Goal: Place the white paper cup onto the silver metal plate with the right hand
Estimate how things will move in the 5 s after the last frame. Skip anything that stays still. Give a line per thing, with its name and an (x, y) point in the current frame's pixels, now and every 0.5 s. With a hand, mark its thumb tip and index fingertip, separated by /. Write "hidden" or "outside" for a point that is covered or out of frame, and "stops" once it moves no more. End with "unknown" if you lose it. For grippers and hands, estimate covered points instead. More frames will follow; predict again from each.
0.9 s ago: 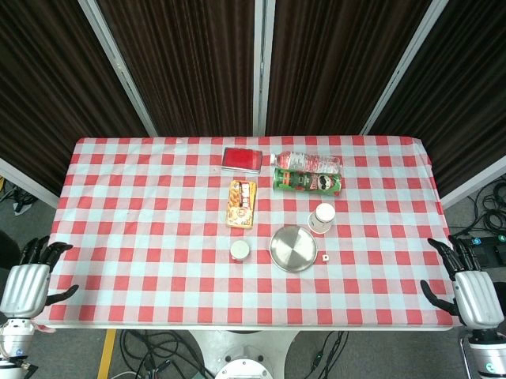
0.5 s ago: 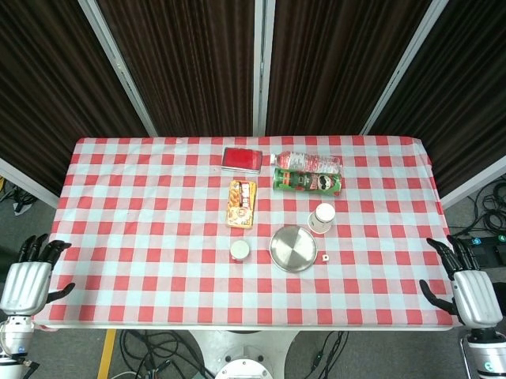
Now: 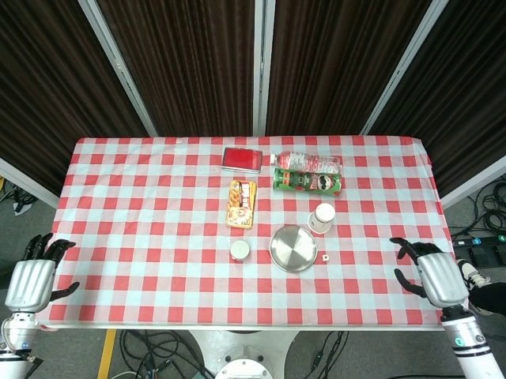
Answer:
small white die: (325, 257) (325, 257) (325, 257) (325, 257) (299, 248) (286, 247) (284, 243) (284, 243) (284, 243) (284, 243) hidden
white paper cup: (321, 219) (321, 219) (321, 219) (321, 219) (321, 219) (321, 219) (321, 219) (321, 219) (318, 219) (305, 221) (293, 236)
right robot hand: (395, 269)/(390, 239) (342, 266)/(334, 252) (328, 263)/(323, 253) (323, 261)/(320, 253) (300, 252)/(295, 245) (306, 247)/(295, 213) (339, 231)/(338, 193) (331, 229)/(331, 197) (322, 226)/(321, 201) (310, 229)/(307, 205) (297, 245)/(292, 221)

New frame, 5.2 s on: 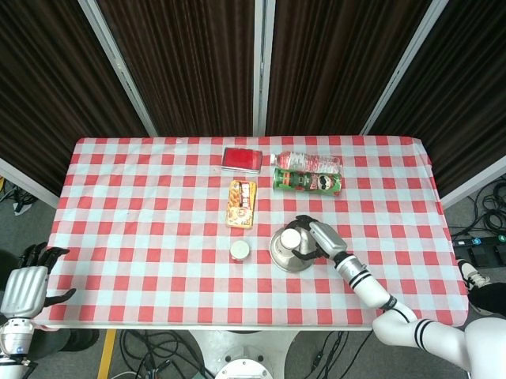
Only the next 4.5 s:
white paper cup: (288, 242) (295, 239) (294, 243) (294, 246) (293, 249) (293, 243) (293, 241) (295, 237) (298, 227) (314, 221)
right robot hand: (293, 251)/(286, 227) (300, 246)/(293, 223) (299, 250)/(291, 227) (298, 253)/(290, 231) (297, 257)/(289, 235) (297, 250)/(289, 228) (298, 247)/(290, 225) (299, 244)/(292, 222) (304, 235)/(297, 212) (320, 228)/(317, 192)

